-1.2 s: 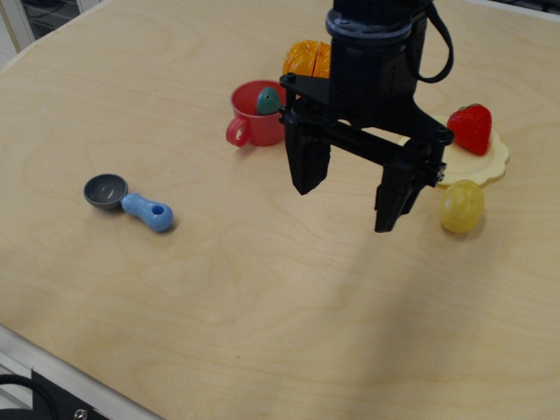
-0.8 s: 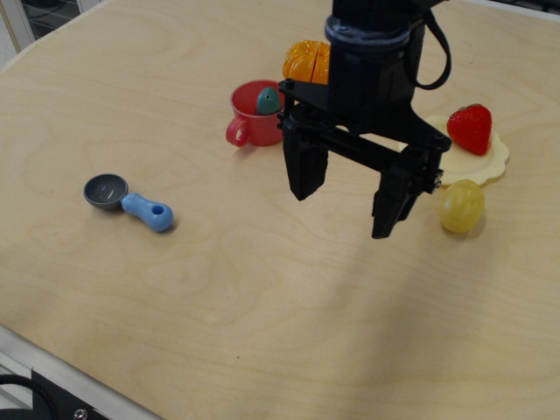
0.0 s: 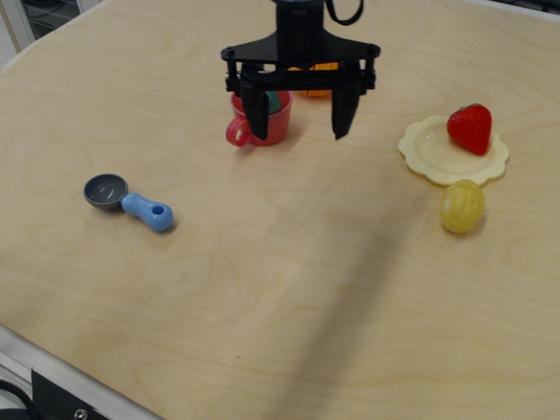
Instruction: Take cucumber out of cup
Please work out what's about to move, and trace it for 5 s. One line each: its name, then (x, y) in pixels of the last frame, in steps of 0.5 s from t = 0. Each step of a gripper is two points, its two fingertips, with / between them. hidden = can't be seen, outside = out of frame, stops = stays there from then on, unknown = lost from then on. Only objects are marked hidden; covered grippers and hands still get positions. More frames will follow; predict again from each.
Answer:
green toy cucumber: (266, 108) (266, 108) (266, 108) (266, 108) (267, 107) (267, 100) (272, 79) (287, 67) (339, 161) (381, 228) (385, 266)
black robot gripper: (262, 139)/(339, 138) (245, 122)/(316, 115) (229, 105)/(293, 92) (238, 107)/(294, 95) (252, 111)/(292, 104) (260, 107)/(291, 102) (265, 87)/(296, 81) (279, 77)/(314, 71) (327, 172)/(365, 169) (366, 244)/(406, 243) (369, 283)/(407, 283)

